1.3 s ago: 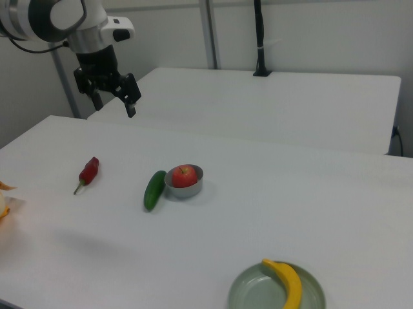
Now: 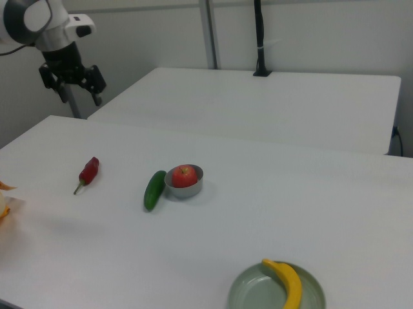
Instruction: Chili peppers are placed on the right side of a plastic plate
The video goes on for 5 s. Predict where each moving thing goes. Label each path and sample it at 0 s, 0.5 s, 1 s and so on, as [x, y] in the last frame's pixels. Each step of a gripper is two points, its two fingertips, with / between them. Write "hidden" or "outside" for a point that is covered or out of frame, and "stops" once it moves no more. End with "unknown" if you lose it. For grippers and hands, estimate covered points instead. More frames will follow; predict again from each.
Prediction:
red chili pepper: [88, 173] [88, 173] [88, 173] [88, 173] [88, 173] [88, 173] [90, 167] [91, 158] [91, 124] [102, 100] [147, 114]
gripper: [99, 104]/[69, 102] [81, 114]/[54, 112] [93, 142]/[68, 141] [92, 161]/[68, 162] [96, 169]/[73, 170] [98, 174]/[80, 175] [95, 175]/[86, 176] [95, 164]/[86, 164] [90, 126]/[81, 126] [95, 101]/[85, 99] [138, 106]/[127, 105]

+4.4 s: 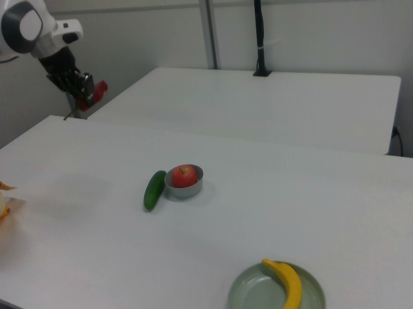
red chili pepper: [92, 97] [137, 111] [183, 124] [234, 169] [289, 231] [343, 292] [340, 296] [338, 299] stops
gripper: [92, 104]/[83, 102] [125, 103]/[114, 102] [189, 121]/[175, 120] [246, 168]/[230, 166] [305, 237]/[286, 235] [358, 299]/[338, 297] outside outside [365, 301]/[317, 295] [336, 218]/[292, 208] [245, 146]/[209, 126]

